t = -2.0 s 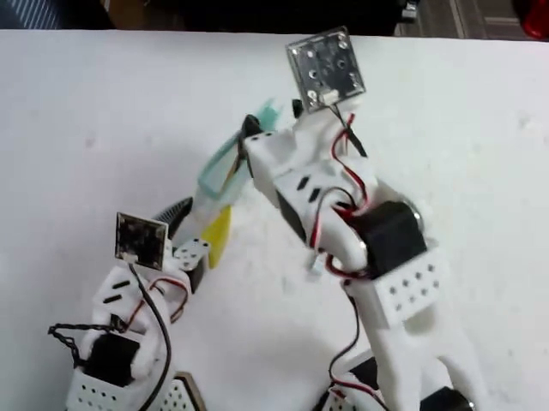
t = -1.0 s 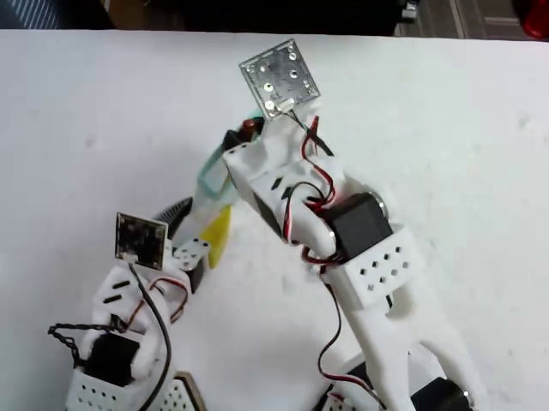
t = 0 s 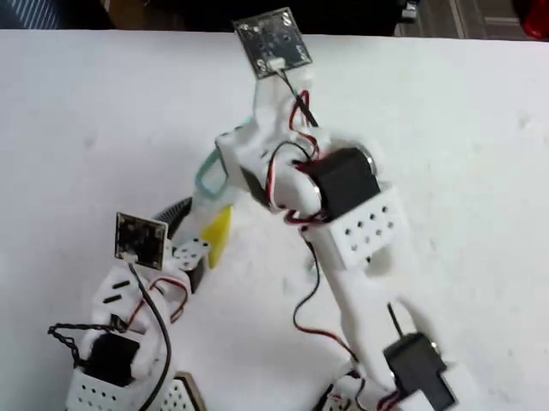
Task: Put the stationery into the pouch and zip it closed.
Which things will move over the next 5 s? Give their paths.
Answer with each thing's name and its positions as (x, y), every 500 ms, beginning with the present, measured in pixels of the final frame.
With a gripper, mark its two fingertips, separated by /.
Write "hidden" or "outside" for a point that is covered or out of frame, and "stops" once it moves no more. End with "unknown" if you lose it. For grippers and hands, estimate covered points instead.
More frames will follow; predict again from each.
teal translucent zipper pouch: (232, 182) (234, 184) (235, 184) (234, 184) (228, 183) (220, 184) (209, 181) (208, 179) (209, 178) (211, 180) (212, 182)
left gripper: (202, 196)/(231, 205) (202, 196)/(231, 205) (202, 196)/(231, 205) (202, 196)/(231, 205) (199, 196)/(229, 203) (193, 195)/(226, 201) (185, 196)/(217, 200) (183, 195)/(213, 195) (181, 194)/(212, 194) (181, 195)/(216, 195) (182, 196)/(221, 197)
right gripper: (240, 157)/(262, 146) (242, 167)/(262, 156) (245, 168)/(265, 158) (243, 142)/(267, 134) (232, 141)/(255, 132) (217, 161)/(236, 149) (189, 165)/(209, 148) (189, 135)/(208, 120) (356, 155)/(388, 153) (373, 171)/(405, 174) (363, 185)/(392, 192)

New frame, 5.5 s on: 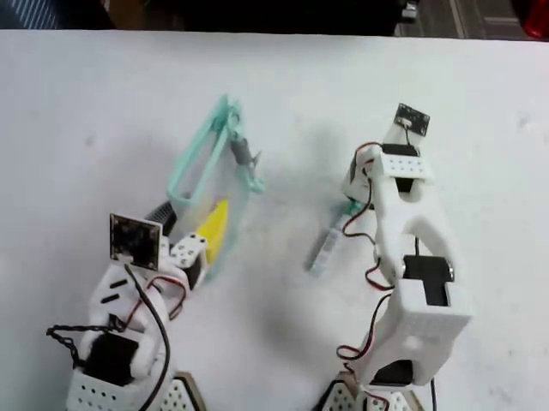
green and white glue stick: (359, 209) (358, 171) (346, 133) (280, 99) (204, 97) (200, 116) hidden hidden hidden hidden hidden
right gripper: (354, 199)/(380, 209) (353, 167)/(376, 171) (340, 132)/(363, 130) (272, 91)/(300, 83) (193, 90)/(219, 79) (189, 115)/(215, 103) (193, 131)/(230, 107) (196, 147)/(244, 111) (270, 151)/(322, 130) (304, 180)/(353, 165) (312, 227)/(352, 212)

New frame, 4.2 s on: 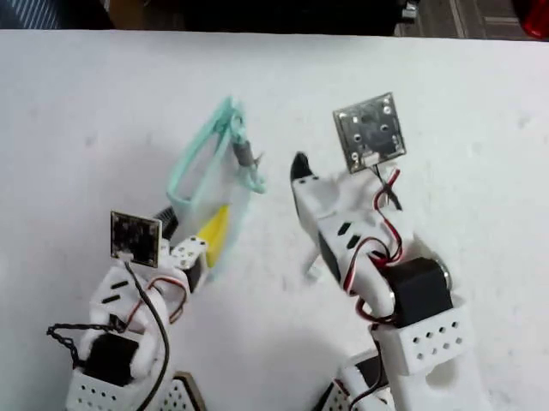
right gripper: (299, 152)/(353, 137) (307, 199)/(353, 184) (315, 245)/(352, 231) (315, 254)/(346, 246) (315, 254)/(344, 250) (316, 254)/(341, 254) (319, 253)/(342, 255) stops

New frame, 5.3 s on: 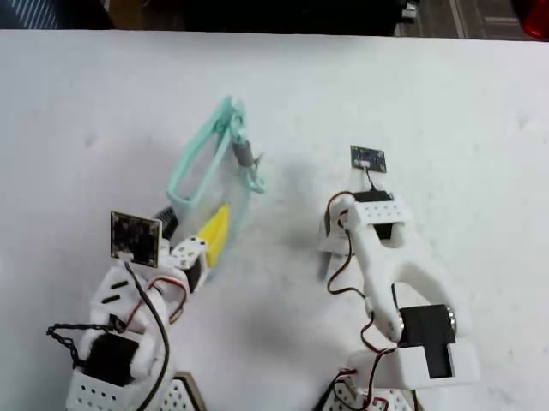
white eraser: (330, 258) (330, 258) (330, 258) (331, 249) (335, 206) (339, 163) (248, 143) (185, 132) (193, 128) hidden hidden
right gripper: (323, 253)/(342, 256) (323, 253)/(342, 256) (323, 253)/(342, 256) (324, 244)/(343, 247) (327, 202)/(348, 201) (330, 160)/(353, 155) (233, 136)/(257, 124) (166, 124)/(191, 108) (179, 126)/(200, 113) (185, 134)/(202, 123) (191, 141)/(203, 134)

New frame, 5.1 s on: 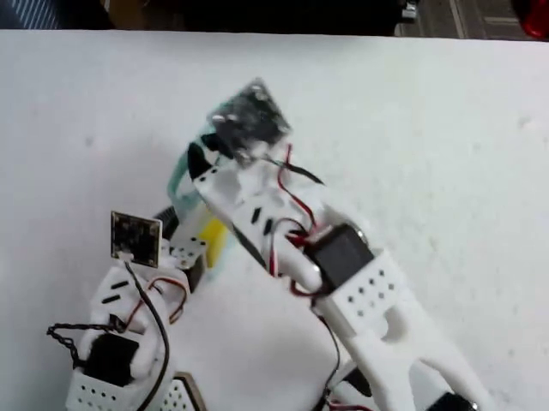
teal translucent zipper pouch: (214, 185) (215, 187) (218, 186) (240, 191) (240, 192) (250, 178) (262, 159) (272, 155) (276, 210) (292, 223) (274, 212)
brown pencil: hidden hidden hidden hidden hidden hidden hidden hidden hidden (290, 222) (274, 211)
left gripper: (183, 202)/(226, 205) (183, 202)/(226, 206) (190, 203)/(223, 206) (214, 208)/(242, 218) (212, 209)/(243, 220) (205, 207)/(241, 219) (197, 205)/(238, 217) (185, 201)/(229, 212) (154, 193)/(196, 196) (174, 197)/(217, 199) (209, 209)/(251, 225)
right gripper: (192, 143)/(203, 136) (189, 167)/(202, 155) (217, 145)/(272, 130) (206, 180)/(247, 163) (213, 187)/(238, 172) (223, 165)/(242, 151) (234, 135)/(250, 123) (248, 130)/(260, 119) (275, 221)/(280, 207) (284, 255)/(286, 240) (262, 242)/(266, 228)

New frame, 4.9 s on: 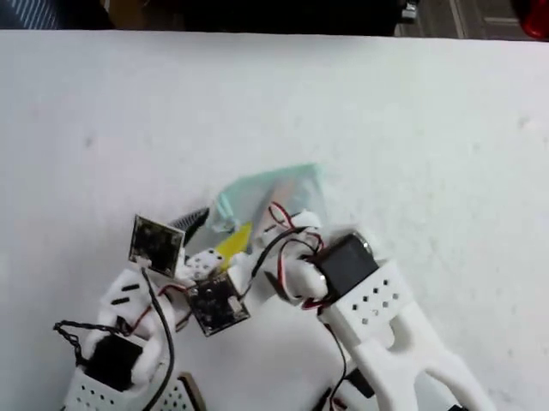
teal translucent zipper pouch: (274, 216) (271, 199) (267, 185) (266, 178) (262, 188) (257, 202) (253, 214) (249, 224) (244, 234) (250, 222) (256, 211)
left gripper: (209, 208)/(251, 223) (209, 215)/(250, 235) (212, 218)/(254, 237) (164, 197)/(212, 204) (169, 198)/(216, 210) (191, 206)/(235, 228) (198, 208)/(244, 241) (194, 207)/(246, 250) (190, 205)/(249, 259) (208, 208)/(252, 245) (225, 210)/(255, 230)
right gripper: (266, 247)/(269, 233) (247, 222)/(254, 209) (235, 187)/(244, 175) (240, 169)/(249, 158) (238, 182)/(248, 171) (235, 202)/(245, 191) (238, 219)/(247, 206) (247, 233)/(252, 219) (255, 248)/(256, 231) (263, 235)/(266, 197) (271, 221)/(276, 163)

